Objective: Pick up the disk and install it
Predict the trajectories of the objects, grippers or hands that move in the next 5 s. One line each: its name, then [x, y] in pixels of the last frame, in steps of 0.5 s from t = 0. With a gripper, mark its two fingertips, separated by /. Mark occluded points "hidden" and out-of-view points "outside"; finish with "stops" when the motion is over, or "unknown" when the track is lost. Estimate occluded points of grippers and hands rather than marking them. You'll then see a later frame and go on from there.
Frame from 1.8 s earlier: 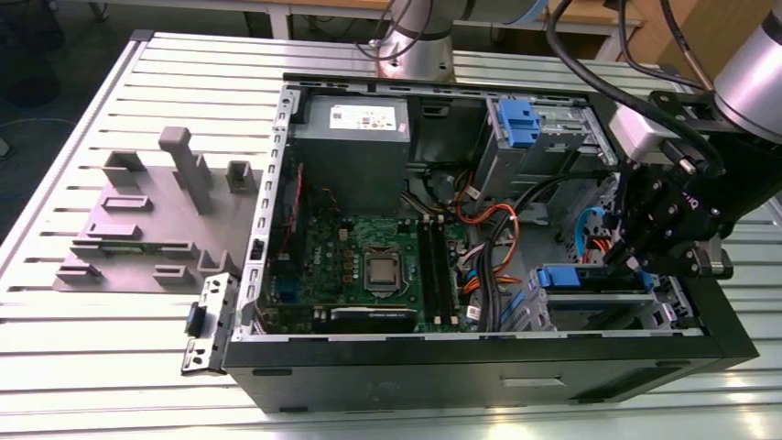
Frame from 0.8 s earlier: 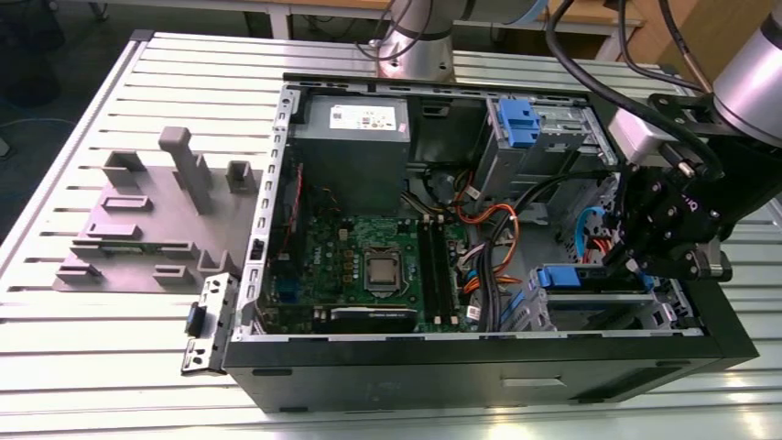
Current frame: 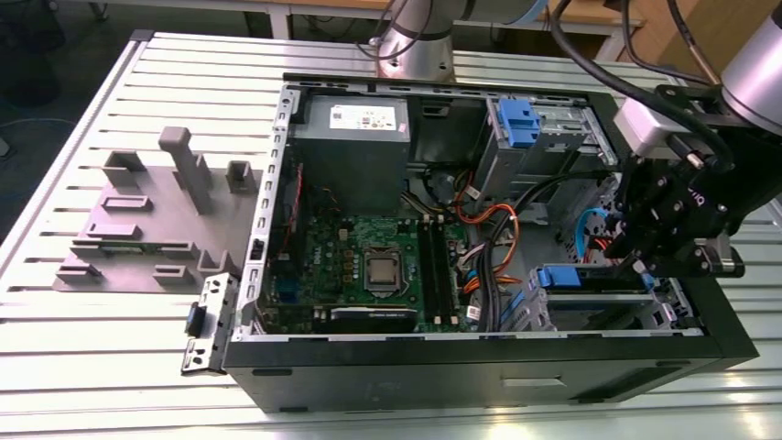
gripper: [616, 256]/[625, 275] [620, 258]/[624, 269] [622, 263]/[622, 263] [624, 261]/[624, 262] [621, 261]/[622, 262] [620, 261]/[620, 262] [621, 260]/[622, 260] [627, 255]/[627, 255] stops

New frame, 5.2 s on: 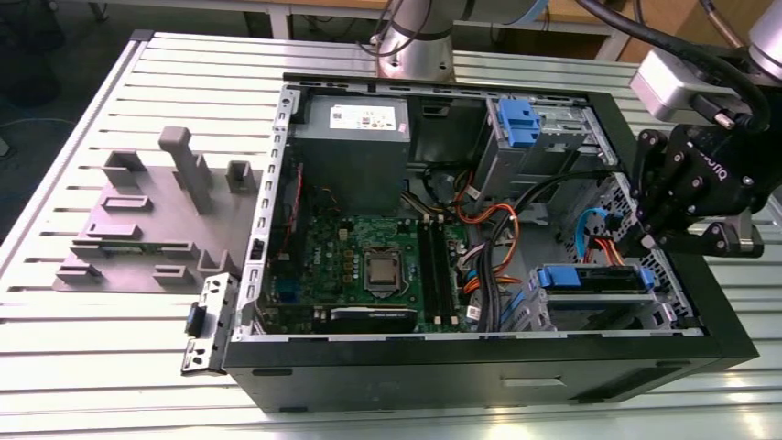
gripper: [629, 251]/[630, 251] [627, 248]/[627, 248] [624, 240]/[624, 240] [620, 232]/[620, 233] [618, 228]/[618, 228] [617, 226]/[617, 226] [618, 221]/[618, 222] [620, 216]/[620, 217] [622, 211]/[622, 211] [619, 209]/[620, 210] [615, 212]/[619, 218]

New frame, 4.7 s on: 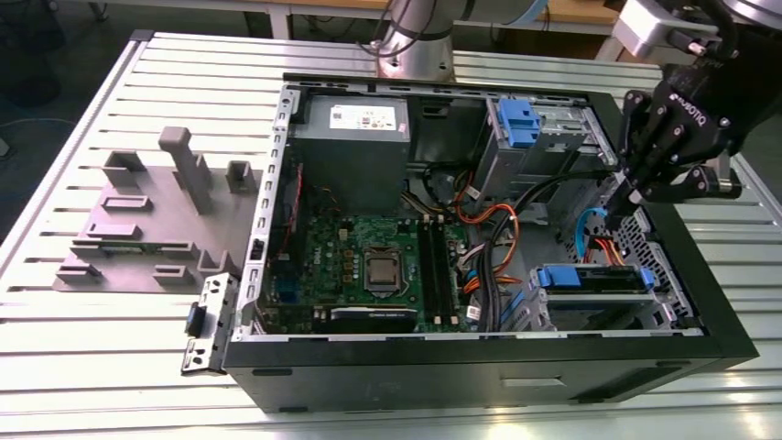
gripper: [618, 211]/[618, 212] [613, 211]/[620, 222] stops

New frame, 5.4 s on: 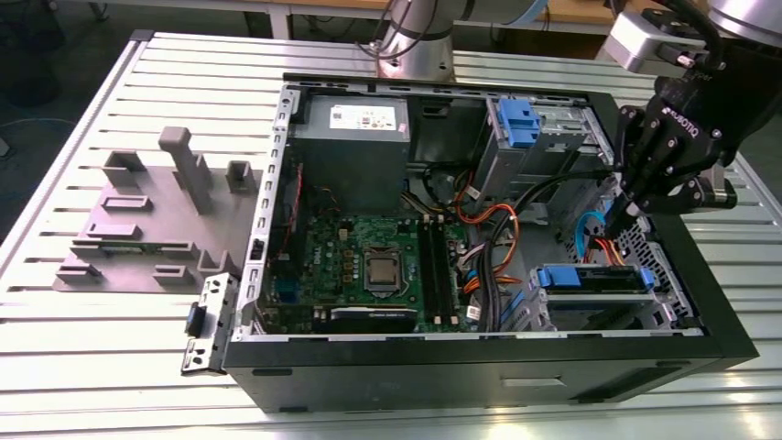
gripper: [617, 224]/[617, 225] [618, 227]/[618, 228] [619, 231]/[619, 231] [620, 235]/[621, 236] [621, 240]/[621, 240] [621, 242]/[621, 242] [620, 239]/[622, 245] [617, 237]/[623, 249] [616, 238]/[622, 251] [619, 245]/[619, 245] [620, 247]/[620, 247]

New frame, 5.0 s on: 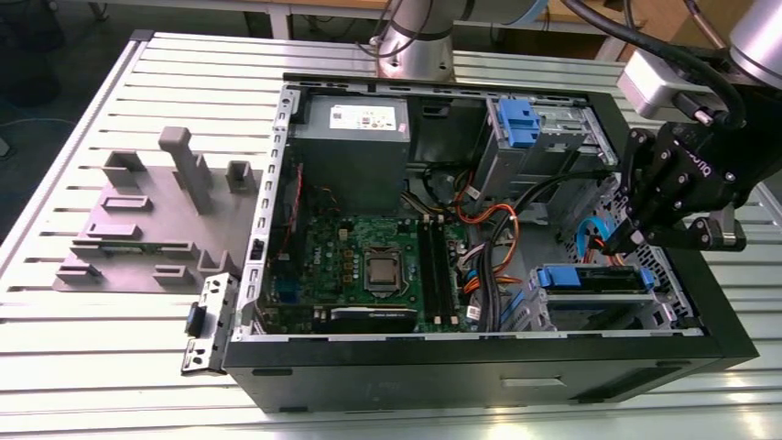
gripper: [620, 247]/[620, 247] [620, 247]/[621, 248] [620, 247]/[621, 248] [620, 247]/[621, 248] [617, 241]/[623, 254] [619, 235]/[625, 248] [622, 228]/[629, 241] [622, 226]/[628, 238] [620, 221]/[626, 233] [618, 216]/[623, 228] [616, 214]/[622, 227]

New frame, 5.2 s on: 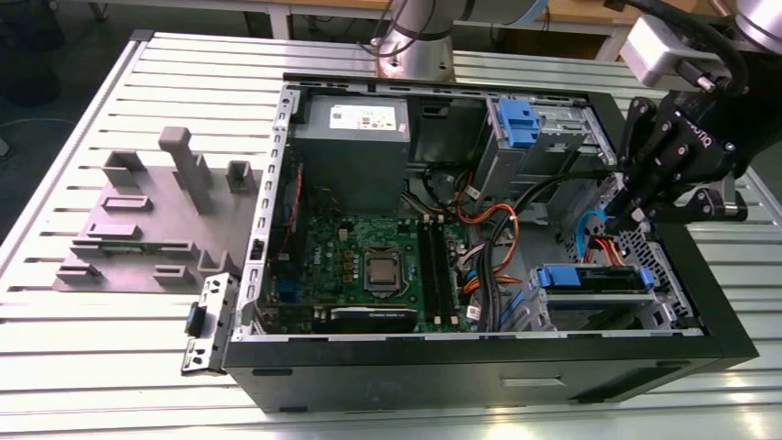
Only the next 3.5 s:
gripper: [615, 215]/[621, 227] [612, 220]/[618, 232] [612, 225]/[617, 237] [613, 234]/[616, 239] [614, 238]/[617, 243] [610, 241]/[613, 246] [608, 246]/[610, 251] [607, 248]/[609, 254]

